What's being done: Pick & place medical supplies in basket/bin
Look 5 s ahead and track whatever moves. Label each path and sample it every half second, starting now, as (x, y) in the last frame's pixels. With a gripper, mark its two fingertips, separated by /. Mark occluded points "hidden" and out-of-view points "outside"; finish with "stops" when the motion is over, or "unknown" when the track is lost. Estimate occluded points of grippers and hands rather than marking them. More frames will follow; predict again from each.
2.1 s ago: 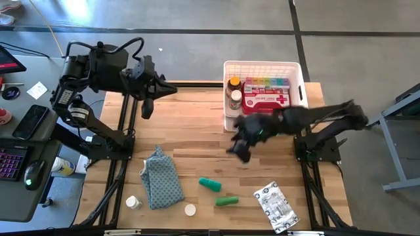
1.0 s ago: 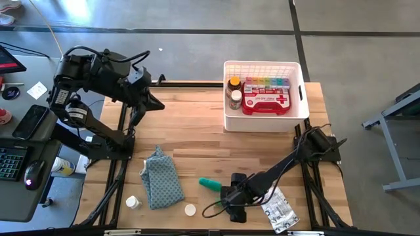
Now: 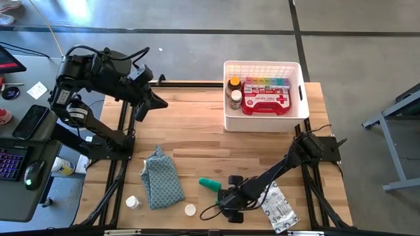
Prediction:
green bandage roll: (227, 201) (232, 170) (237, 140) (254, 118) (270, 96) hidden hidden hidden hidden hidden hidden
robot's left gripper: (167, 105)/(168, 107) (167, 105)/(168, 107) (168, 104)/(168, 107) (177, 87)/(177, 89) (187, 71)/(188, 73) (196, 64)/(196, 66) (190, 62)/(191, 65) (177, 77)/(177, 80) (191, 109)/(188, 124) (206, 141)/(201, 157) (214, 166)/(210, 179)
robot's right gripper: (230, 204)/(230, 200) (233, 202)/(233, 200) (239, 147)/(240, 145) (263, 101)/(264, 98) (274, 101)/(275, 99) (277, 109)/(278, 105) (281, 107)/(283, 100) (254, 98)/(258, 92) (245, 141)/(250, 135) (260, 182)/(264, 175) (290, 215)/(291, 205)

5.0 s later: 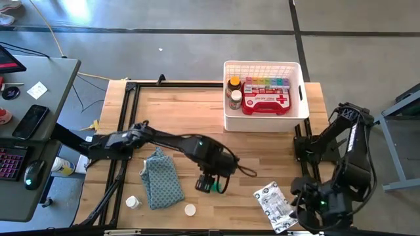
teal bandage roll: (210, 184) (210, 184) (212, 183) (220, 177) (239, 143) (257, 97) (263, 89) (264, 99) (258, 113) (255, 116) (255, 116)
robot's left gripper: (214, 166)/(210, 179) (210, 175)/(207, 187) (209, 173)/(207, 185) (210, 178)/(209, 182) (234, 138)/(234, 144) (253, 88)/(253, 93) (263, 85)/(264, 90) (262, 98)/(263, 102) (258, 98)/(260, 109) (251, 92)/(254, 103) (218, 112)/(219, 120)
robot's right gripper: (290, 215)/(291, 205) (289, 214)/(290, 204) (288, 213)/(290, 203) (288, 211)/(289, 201) (287, 216)/(289, 206) (275, 198)/(279, 190) (264, 186)/(269, 180) (264, 188)/(268, 182) (263, 186)/(268, 180) (261, 178)/(267, 173) (259, 174)/(263, 166)

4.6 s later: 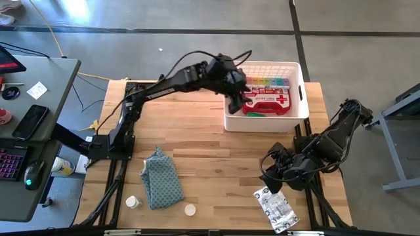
robot's left gripper: (250, 91)/(252, 102) (211, 119)/(212, 127) (194, 154)/(195, 159) (173, 180)/(173, 182) (151, 179)/(151, 181) (146, 150)/(146, 153) (158, 156)/(157, 159) (177, 139)/(177, 143) (177, 139)/(176, 142) (180, 142)/(180, 145) (178, 146)/(178, 149)
robot's right gripper: (261, 178)/(266, 172) (258, 172)/(262, 164) (234, 186)/(237, 176) (204, 194)/(204, 183) (189, 193)/(189, 180) (183, 202)/(184, 191) (185, 205)/(185, 194) (186, 207)/(186, 196) (191, 211)/(189, 196) (190, 214)/(188, 199) (190, 218)/(187, 204)

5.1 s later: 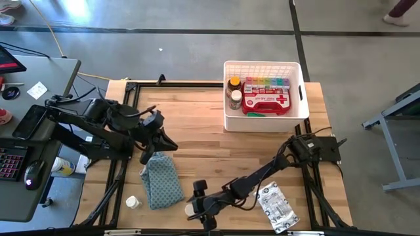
small white-capped bottle: (190, 210) (190, 209) (190, 209) (190, 207) (190, 207) (194, 197) (208, 166) (231, 113) (234, 93) (236, 96) (237, 100)
robot's left gripper: (178, 146)/(178, 149) (178, 147)/(177, 149) (177, 147)/(177, 149) (178, 146)/(177, 149) (178, 146)/(177, 149) (177, 146)/(176, 149) (178, 144)/(178, 146) (186, 126)/(186, 129) (194, 98)/(195, 101) (191, 80)/(192, 83) (199, 79)/(199, 81)
robot's right gripper: (190, 217)/(187, 203) (191, 218)/(188, 204) (189, 216)/(187, 203) (189, 215)/(186, 202) (189, 213)/(187, 202) (188, 211)/(187, 200) (201, 179)/(202, 167) (228, 110)/(233, 99) (230, 96)/(235, 88) (231, 99)/(236, 93) (234, 102)/(239, 96)

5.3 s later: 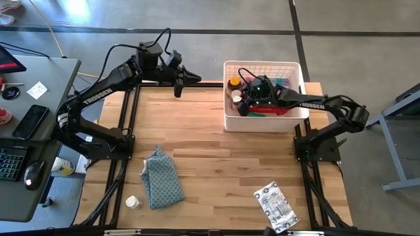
small white-capped bottle: (238, 102) (237, 103) (235, 106) (234, 108) (234, 110) (234, 112) stops
robot's left gripper: (201, 78)/(201, 80) (201, 78)/(201, 80) (201, 78)/(201, 80) (201, 78)/(201, 80) (201, 78)/(201, 80) (201, 78)/(201, 80) (201, 79)/(201, 80) (191, 97)/(191, 98) (171, 116)/(171, 118) (146, 143)/(147, 152) (143, 163)/(140, 181)
robot's right gripper: (233, 103)/(238, 97) (234, 100)/(240, 96) (231, 108)/(236, 103) (230, 109)/(235, 104) (229, 111)/(235, 105) (231, 108)/(237, 102) (232, 102)/(238, 96) (241, 96)/(247, 90) (246, 115)/(248, 108) (245, 125)/(246, 116) (250, 135)/(250, 126)

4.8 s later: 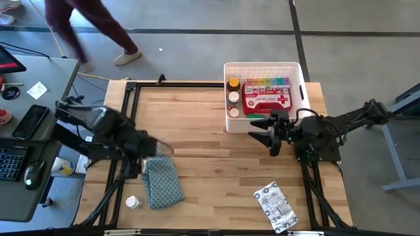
white pill bottle: (133, 203) (133, 203) (133, 203) (133, 203) hidden hidden hidden hidden (177, 159) (202, 121) (220, 96)
robot's left gripper: (145, 156)/(142, 173) (130, 170)/(134, 185) (120, 189)/(128, 203) (118, 197)/(129, 208) (124, 196)/(134, 207) (127, 196)/(137, 206) (128, 198)/(135, 206) (136, 197)/(142, 204) (163, 165)/(168, 175) (192, 118)/(196, 128) (214, 92)/(217, 101)
robot's right gripper: (248, 132)/(249, 123) (247, 138)/(247, 127) (240, 142)/(241, 129) (242, 147)/(243, 134) (243, 147)/(244, 134) (243, 148)/(244, 135) (243, 148)/(244, 135) (243, 148)/(244, 135) (243, 149)/(244, 136) (243, 146)/(245, 134) (254, 125)/(258, 115)

